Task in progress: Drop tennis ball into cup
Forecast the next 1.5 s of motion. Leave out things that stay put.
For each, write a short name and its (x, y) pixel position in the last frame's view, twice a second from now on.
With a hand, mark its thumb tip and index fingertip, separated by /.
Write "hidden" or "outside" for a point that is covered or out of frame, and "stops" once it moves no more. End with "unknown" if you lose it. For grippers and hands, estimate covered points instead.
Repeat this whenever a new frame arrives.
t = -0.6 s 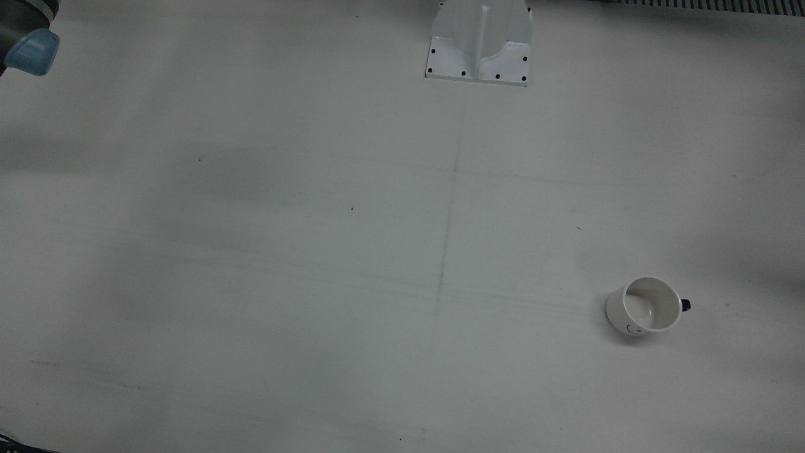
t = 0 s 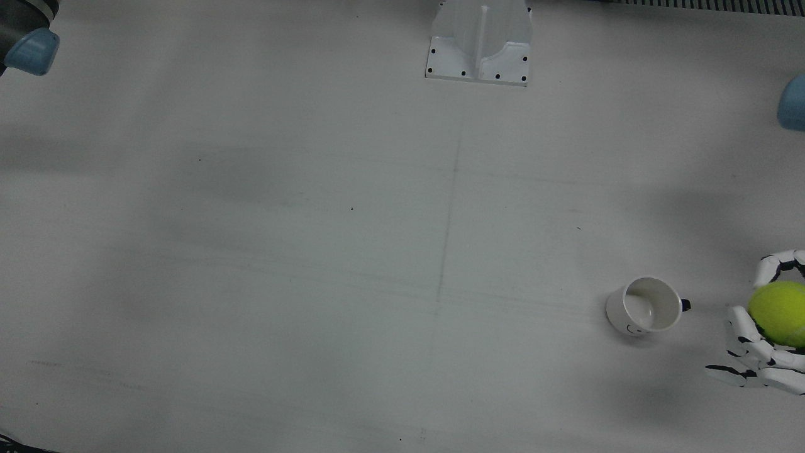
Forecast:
yellow-green tennis ball: (781, 315) (741, 299) (701, 287) (663, 301)
five-fingered robot hand: (757, 284)/(733, 308) (712, 274)/(697, 296) (673, 264)/(664, 288) (674, 257)/(647, 321)

